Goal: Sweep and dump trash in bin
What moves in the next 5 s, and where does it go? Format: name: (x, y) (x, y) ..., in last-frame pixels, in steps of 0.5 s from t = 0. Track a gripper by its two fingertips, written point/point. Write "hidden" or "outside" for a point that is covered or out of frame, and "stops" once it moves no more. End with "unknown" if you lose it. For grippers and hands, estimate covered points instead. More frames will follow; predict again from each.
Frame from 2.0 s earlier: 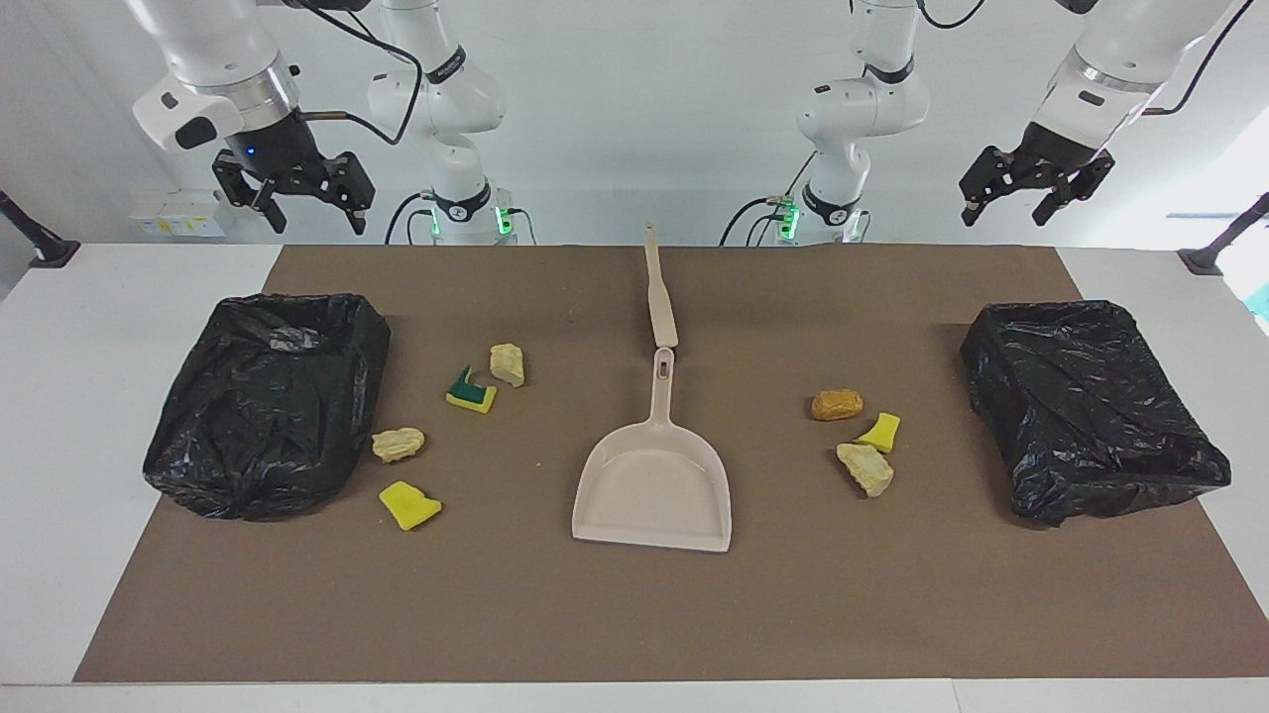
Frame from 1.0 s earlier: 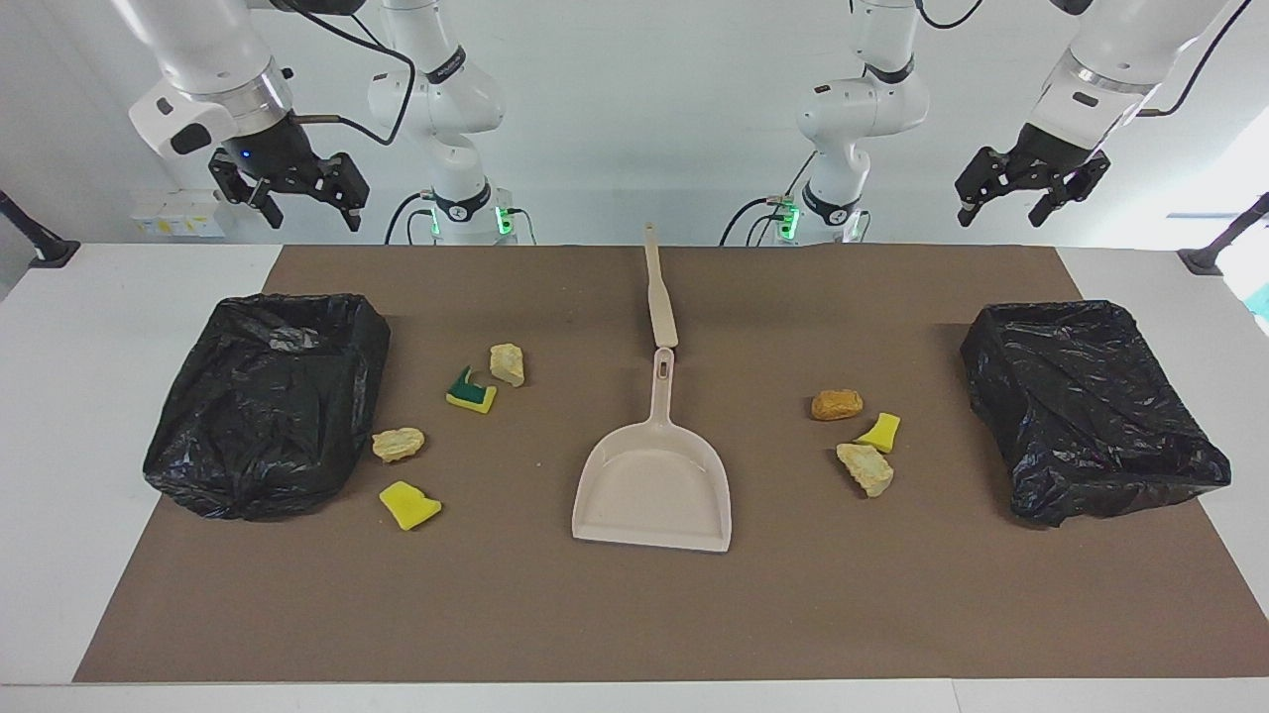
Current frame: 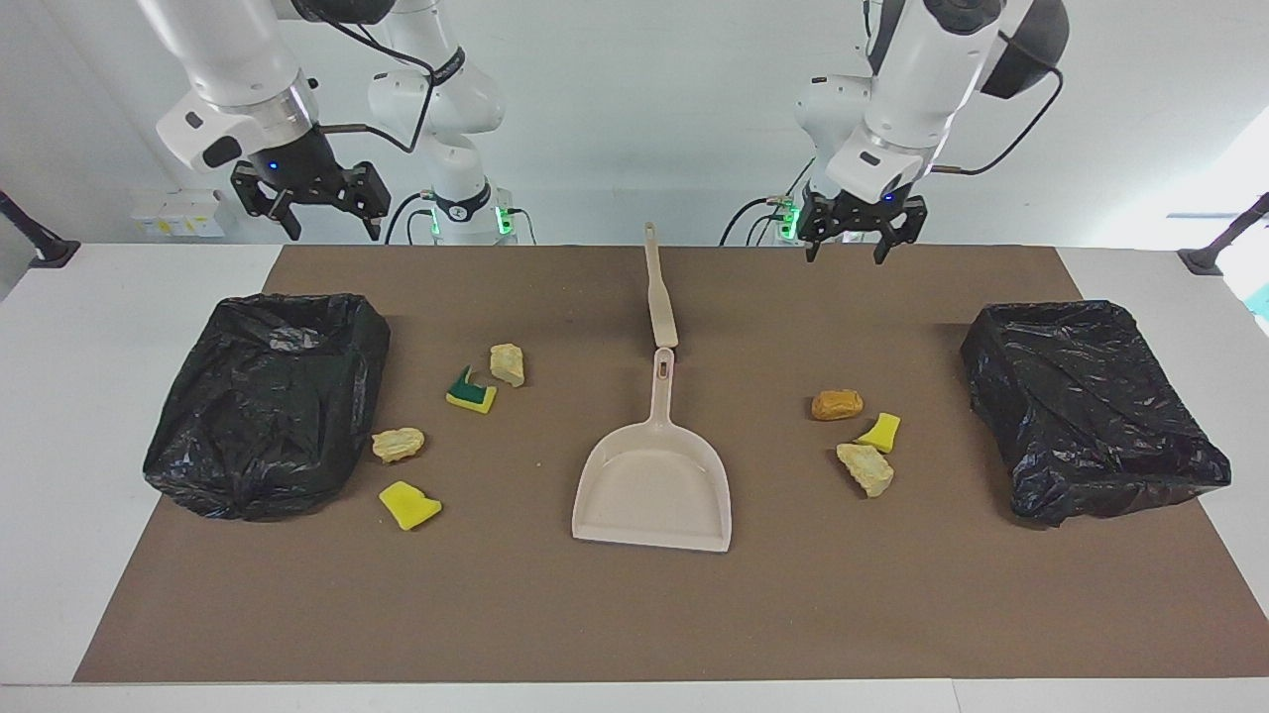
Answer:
beige hand brush: (660, 297) (660, 297) (660, 297) (660, 297) hidden hidden hidden hidden (722, 309) (765, 316) (867, 337)
robot's left gripper: (815, 258)/(878, 259) (704, 269)/(759, 271) (640, 261)/(688, 264) (636, 263)/(682, 267) (634, 264)/(678, 268) (637, 267)/(673, 271) (640, 269)/(673, 273) (652, 274)/(665, 275) (684, 272)/(697, 272) (741, 272)/(754, 272) (868, 295)/(882, 294)
robot's right gripper: (299, 234)/(372, 235) (377, 306)/(448, 302) (490, 344)/(557, 345) (567, 372)/(627, 378) (620, 388)/(674, 400) (629, 383)/(668, 391) (630, 380)/(674, 388) (641, 383)/(679, 390) (651, 390)/(669, 392) (600, 395)/(619, 391) (573, 392)/(590, 381)

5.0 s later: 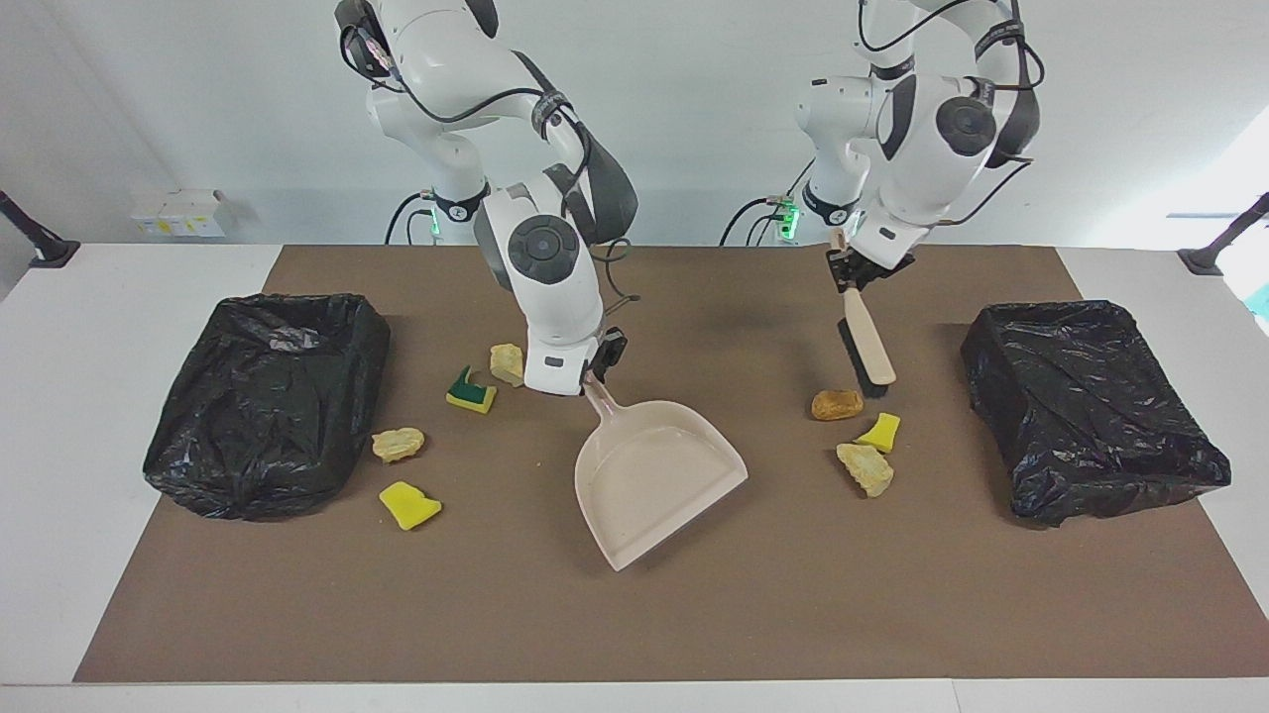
beige dustpan: (650, 467) (628, 436) (613, 411) (612, 402) (616, 402) (620, 402) stops
beige hand brush: (863, 335) (904, 361) (899, 380) (829, 381) (759, 374) (711, 369) (681, 365) (769, 382) (884, 428) (921, 455) (828, 440)
orange-brown bread piece: (837, 404) (837, 404) (831, 405) (795, 405) (728, 404) (690, 401) (628, 404) stops
yellow sponge piece with green backing: (880, 432) (880, 432) (869, 433) (825, 439) (753, 446) (723, 449) (716, 444) (716, 444) (716, 444) (716, 444) (709, 435)
large pale bread wedge: (865, 467) (865, 467) (861, 470) (856, 474) (855, 475) (855, 475) (855, 475) (855, 475) (855, 475) (855, 475) (780, 460)
robot's left gripper: (854, 293)/(868, 291) (919, 325)/(933, 322) (878, 345)/(891, 341) (792, 350)/(804, 347) (733, 337)/(747, 336) (694, 335)/(707, 335) (668, 327)/(681, 328) (744, 335)/(758, 335) (873, 379)/(889, 380) (916, 406)/(933, 408) (827, 402)/(842, 404)
robot's right gripper: (577, 392)/(594, 381) (537, 397)/(547, 382) (520, 391)/(522, 374) (521, 397)/(522, 380) (523, 398)/(524, 381) (528, 400)/(529, 384) (535, 402)/(536, 386) (538, 401)/(538, 385) (534, 384)/(537, 369) stops

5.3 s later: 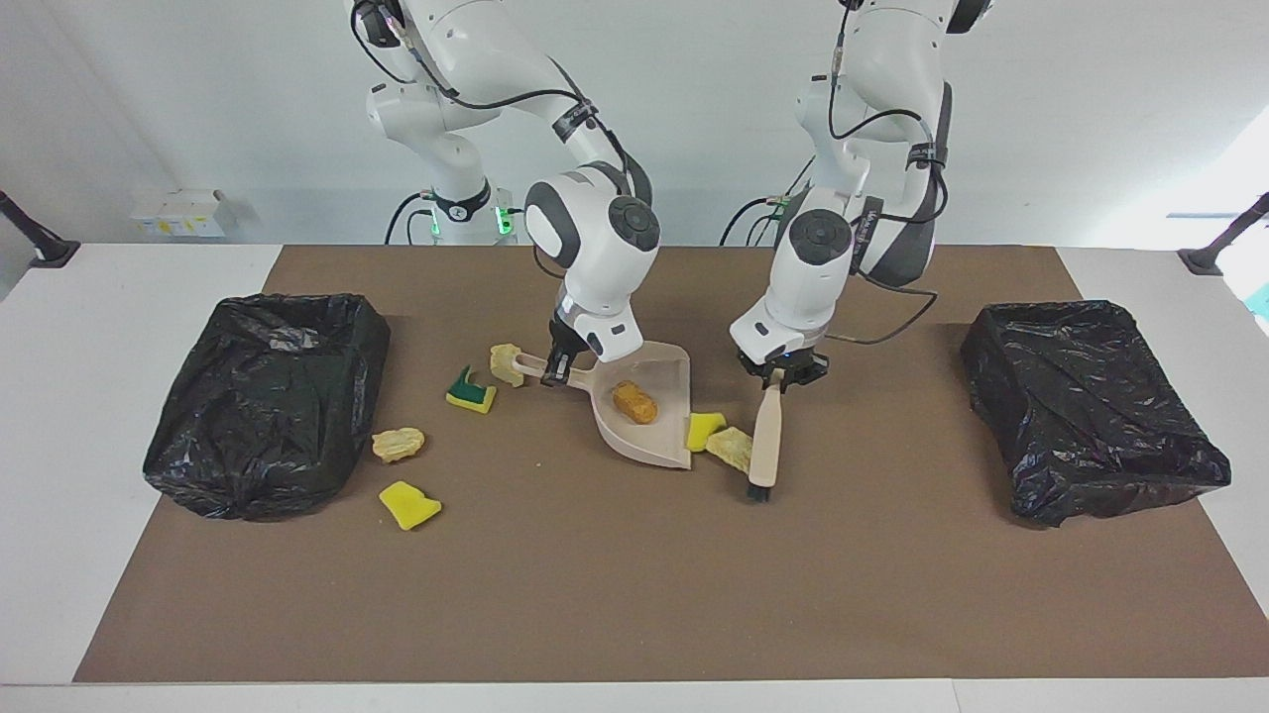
beige dustpan: (632, 398) (648, 404) (644, 404) (585, 392) (489, 365) (370, 360) (289, 362) (228, 343) (184, 322) (157, 306) (171, 312)
beige hand brush: (767, 430) (718, 404) (722, 392) (743, 348) (692, 320) (666, 319) stops
orange-brown bread piece: (634, 402) (636, 398) (633, 398) (568, 386) (475, 360) (358, 351) (275, 349) (239, 334) (312, 336) (329, 337) (329, 337)
yellow sponge piece with green backing: (704, 430) (640, 424) (637, 424) (574, 417) (479, 394) (353, 386) (263, 385) (212, 366) (198, 349) (185, 337) (204, 346)
large pale bread wedge: (732, 450) (676, 428) (674, 426) (616, 413) (524, 388) (402, 384) (312, 388) (261, 377) (299, 404) (309, 410) (309, 410)
robot's left gripper: (766, 388)/(781, 391) (721, 363)/(735, 366) (742, 336)/(757, 339) (748, 288)/(763, 286) (672, 287)/(686, 286) (651, 284)/(664, 283) (648, 285)/(661, 285) (649, 288)/(665, 287) (644, 292)/(682, 290) (694, 335)/(742, 326) (792, 354)/(843, 343)
robot's right gripper: (546, 384)/(550, 369) (562, 393)/(565, 378) (542, 402)/(545, 387) (478, 388)/(480, 370) (390, 366)/(393, 347) (259, 346)/(268, 327) (128, 320)/(143, 303) (95, 299)/(109, 282) (58, 258)/(72, 241) (32, 233)/(45, 216) (82, 259)/(93, 242)

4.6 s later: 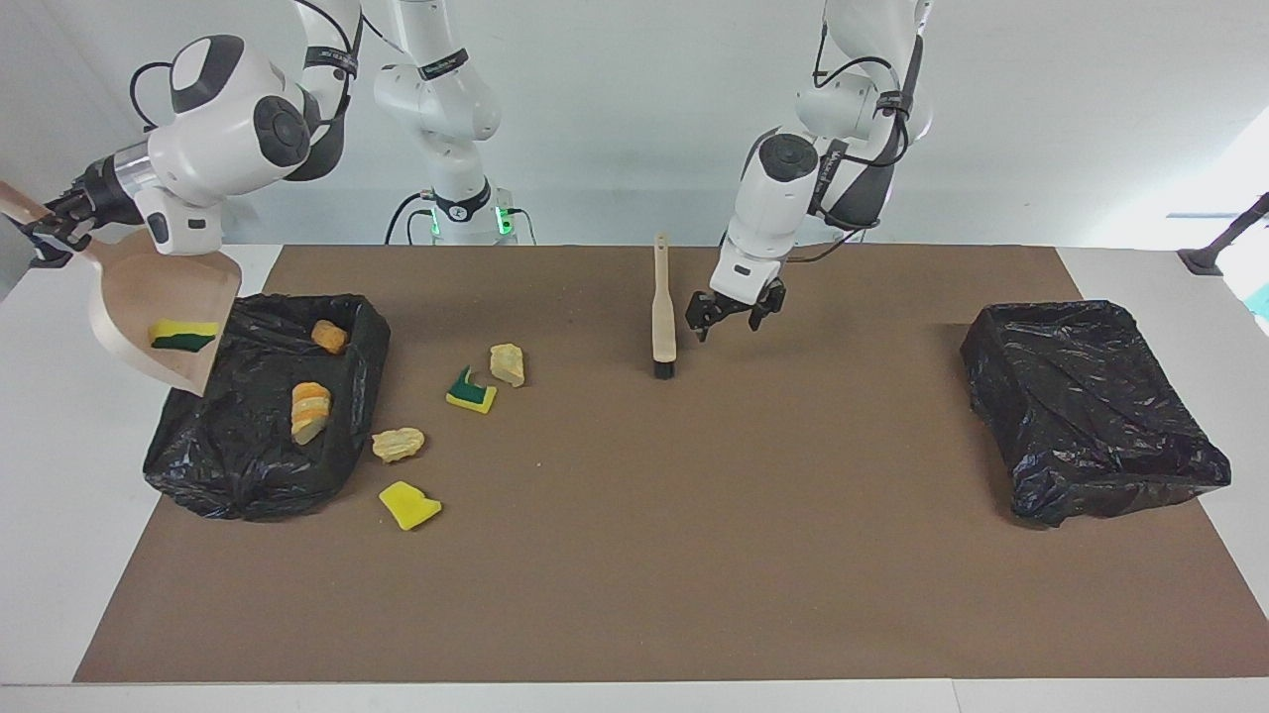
beige dustpan: (153, 303) (175, 314) (169, 302) (191, 302) (258, 319) (335, 330) (383, 335) (431, 381) (530, 404) (613, 434) (652, 467)
yellow sponge piece with green backing: (182, 335) (209, 349) (232, 369) (246, 382) stops
robot's left gripper: (709, 343)/(757, 332) (809, 348)/(861, 339) (881, 327)/(938, 323) (915, 292)/(977, 290) (947, 240)/(1011, 237) (948, 228)/(1014, 225) (959, 224)/(1025, 221) stops
robot's right gripper: (34, 230)/(47, 213) (79, 259)/(88, 241) (43, 216)/(53, 198) (76, 246)/(85, 228) (146, 270)/(158, 254) (235, 297)/(248, 282) (305, 304)/(322, 291) (381, 302)/(402, 296) (494, 310)/(515, 306) (608, 343)/(628, 342) (651, 391)/(669, 391)

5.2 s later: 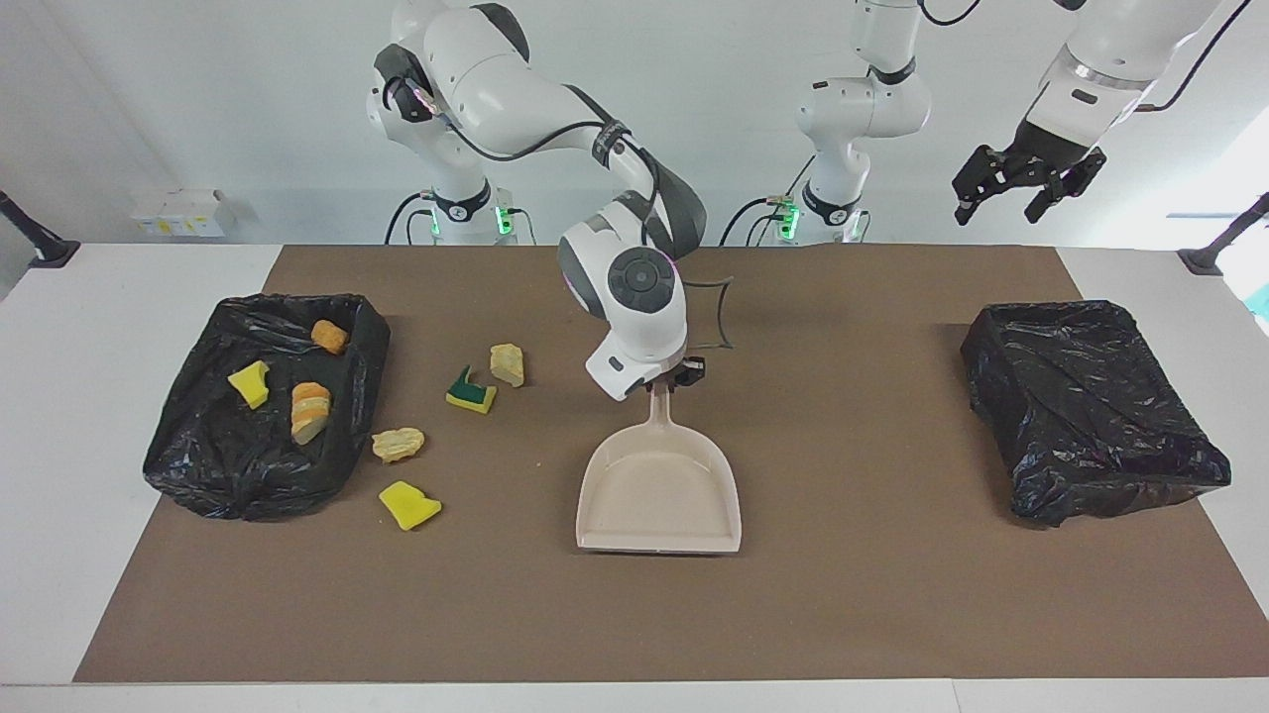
beige hand brush: hidden hidden hidden (662, 317) (662, 317) (662, 317) (656, 315) (610, 315) (520, 337) (457, 357) (394, 418)
robot's left gripper: (966, 219)/(1031, 217) (966, 219)/(1031, 217) (969, 228)/(1035, 225) (936, 295)/(1005, 296) (903, 368)/(971, 372) (765, 407)/(830, 419) (664, 417)/(724, 434) (627, 410)/(682, 425) (626, 403)/(680, 413) (652, 402)/(672, 405) (687, 395)/(706, 401)
robot's right gripper: (650, 400)/(668, 401) (637, 396)/(682, 397) (633, 358)/(689, 358) (648, 288)/(700, 292) (641, 276)/(689, 280) (651, 273)/(682, 276) (660, 277)/(673, 279) (618, 271)/(631, 274) (522, 283)/(537, 286) (418, 319)/(434, 320) (350, 377)/(367, 376)

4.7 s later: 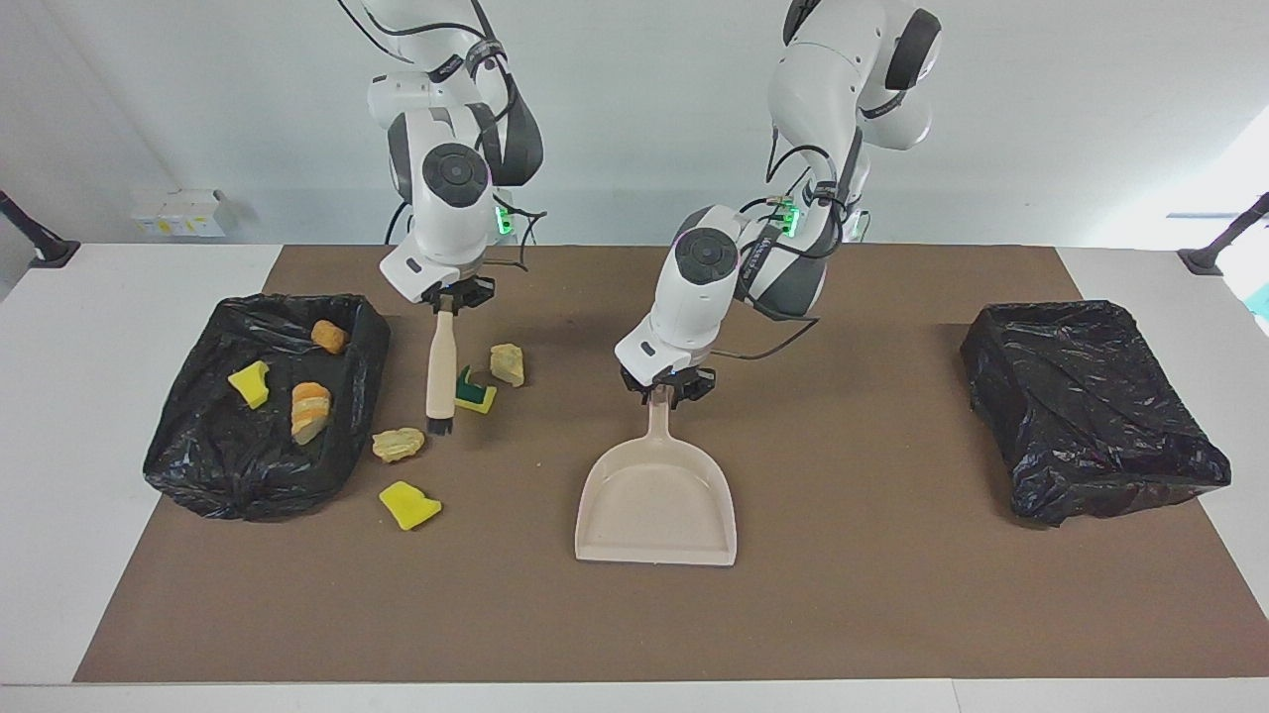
beige dustpan: (656, 493) (674, 485) (680, 459) (684, 440) (684, 423) (684, 403) stops
beige hand brush: (442, 362) (371, 445) (408, 447) (435, 447) (484, 435) (563, 412) (602, 383) (586, 351) (501, 335) (462, 332) (464, 332)
yellow sponge piece: (408, 505) (412, 505) (442, 500) (464, 496) (513, 483) (596, 457) (644, 436) (670, 424) stops
oval pale bread piece: (397, 444) (397, 444) (414, 436) (428, 431) (462, 421) (499, 408) stops
robot's left gripper: (662, 403)/(681, 406) (707, 387)/(725, 395) (754, 389)/(766, 404) (765, 383)/(774, 398) (767, 370)/(774, 386) stops
robot's right gripper: (382, 336)/(398, 336) (352, 390)/(368, 389) (374, 400)/(390, 398) (423, 391)/(438, 389) (479, 381)/(493, 378) (553, 359)/(566, 356) (612, 335)/(625, 332) (563, 283)/(577, 281) (493, 279)/(507, 283) (473, 281)/(484, 287) (515, 291)/(527, 296)

